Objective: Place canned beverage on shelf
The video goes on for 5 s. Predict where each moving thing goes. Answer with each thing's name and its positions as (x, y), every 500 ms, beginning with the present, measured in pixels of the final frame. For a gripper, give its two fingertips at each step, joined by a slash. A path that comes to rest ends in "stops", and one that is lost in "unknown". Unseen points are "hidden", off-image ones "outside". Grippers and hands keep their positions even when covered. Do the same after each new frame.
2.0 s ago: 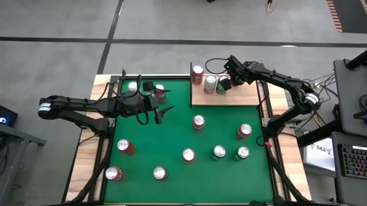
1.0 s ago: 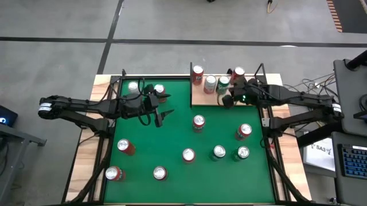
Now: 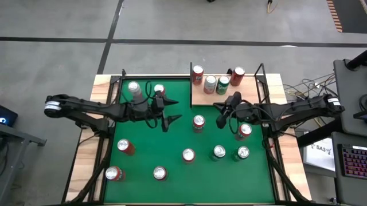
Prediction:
robot's left gripper: (178, 103)/(182, 115) (178, 100)/(183, 112) (175, 98)/(180, 109) (168, 99)/(173, 109) (172, 104)/(176, 116) stops
robot's right gripper: (213, 104)/(213, 104) (212, 105)/(212, 105) (212, 105)/(212, 105) (212, 105)/(212, 105) (212, 104)/(212, 104) (210, 104)/(210, 104) (209, 112)/(209, 112) (216, 115)/(216, 115) (237, 122)/(237, 122) (245, 126)/(245, 126) (241, 129)/(249, 124)

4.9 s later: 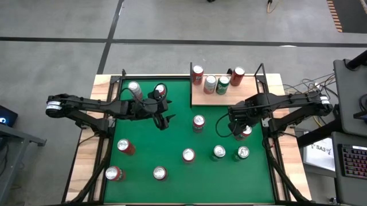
red soda can: (243, 132) (243, 132) (243, 132) (243, 132) (242, 132) (233, 118) (221, 104) (207, 103) (201, 105) stops
robot's left gripper: (172, 102)/(175, 114) (172, 102)/(175, 114) (172, 102)/(175, 114) (172, 102)/(175, 114) (172, 102)/(176, 114) (173, 101)/(177, 113) (179, 103)/(181, 116) (183, 104)/(185, 117) (191, 103)/(193, 117) (194, 101)/(197, 115) (194, 100)/(197, 116)
robot's right gripper: (241, 128)/(248, 125) (239, 131)/(252, 124) (242, 133)/(254, 126) (239, 135)/(250, 129) (240, 135)/(249, 130) (235, 124)/(244, 118) (223, 110)/(231, 103) (209, 108)/(216, 99) (204, 111)/(211, 102) stops

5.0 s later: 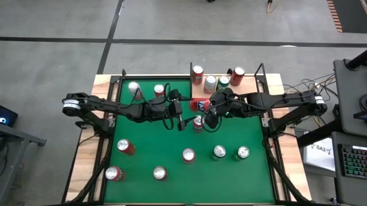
red soda can: (200, 105) (198, 102) (195, 100) (195, 100) (194, 103) (193, 105) (192, 105) (191, 104) (191, 104) (192, 104) (197, 101)
robot's left gripper: (194, 100)/(197, 116) (194, 98)/(197, 113) (196, 94)/(201, 107) (196, 95)/(201, 106) (194, 96)/(200, 107) (191, 100)/(198, 112) (191, 99)/(198, 111) (189, 97)/(197, 109) (189, 97)/(197, 109) stops
robot's right gripper: (204, 111)/(210, 101) (202, 108)/(209, 99) (197, 105)/(204, 97) (196, 106)/(204, 96) (201, 102)/(208, 90) (202, 117)/(208, 102) (195, 115)/(202, 101) (188, 111)/(195, 98) (189, 108)/(196, 98) (189, 107)/(196, 97) (195, 103)/(202, 93)

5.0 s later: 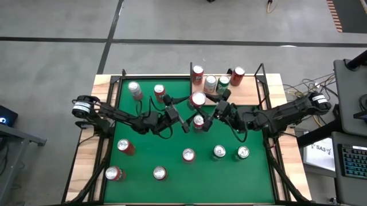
red soda can: (197, 101) (212, 100) (212, 106) (209, 104) (206, 100) (203, 99) (201, 98) (201, 97) (202, 96) stops
robot's left gripper: (189, 98)/(198, 112) (186, 101)/(191, 117) (171, 106)/(174, 121) (163, 102)/(166, 117) (162, 98)/(166, 112) (161, 97)/(166, 111) (162, 97)/(167, 111) (160, 95)/(166, 108) stops
robot's right gripper: (195, 103)/(202, 93) (211, 102)/(217, 91) (210, 114)/(214, 103) (207, 106)/(210, 96) (205, 100)/(209, 91) (200, 100)/(204, 92) (198, 99)/(203, 92) (199, 97)/(204, 89) (200, 96)/(206, 88) stops

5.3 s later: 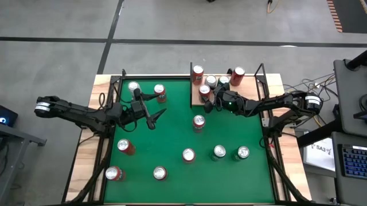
robot's left gripper: (160, 95)/(166, 108) (160, 95)/(166, 108) (161, 94)/(166, 107) (164, 95)/(167, 106) (165, 105)/(165, 106) stops
robot's right gripper: (200, 94)/(208, 87) (200, 92)/(208, 85) (204, 90)/(211, 81) (210, 83)/(211, 82) (205, 88)/(205, 88) (204, 89)/(204, 89) (204, 88)/(204, 88) (203, 89)/(203, 89) (202, 91)/(202, 91) stops

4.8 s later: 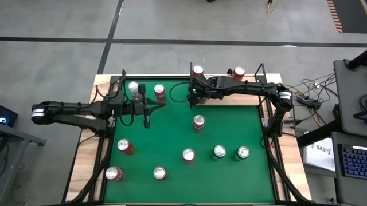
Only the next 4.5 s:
robot's right gripper: (200, 90)/(200, 90) (199, 91)/(199, 91) (205, 91)/(205, 91) (210, 95)/(210, 95) (208, 91)/(208, 91) (206, 93)/(206, 93) (206, 93)/(206, 93) (201, 94)/(201, 94) (202, 91)/(202, 91) (200, 89)/(200, 89)

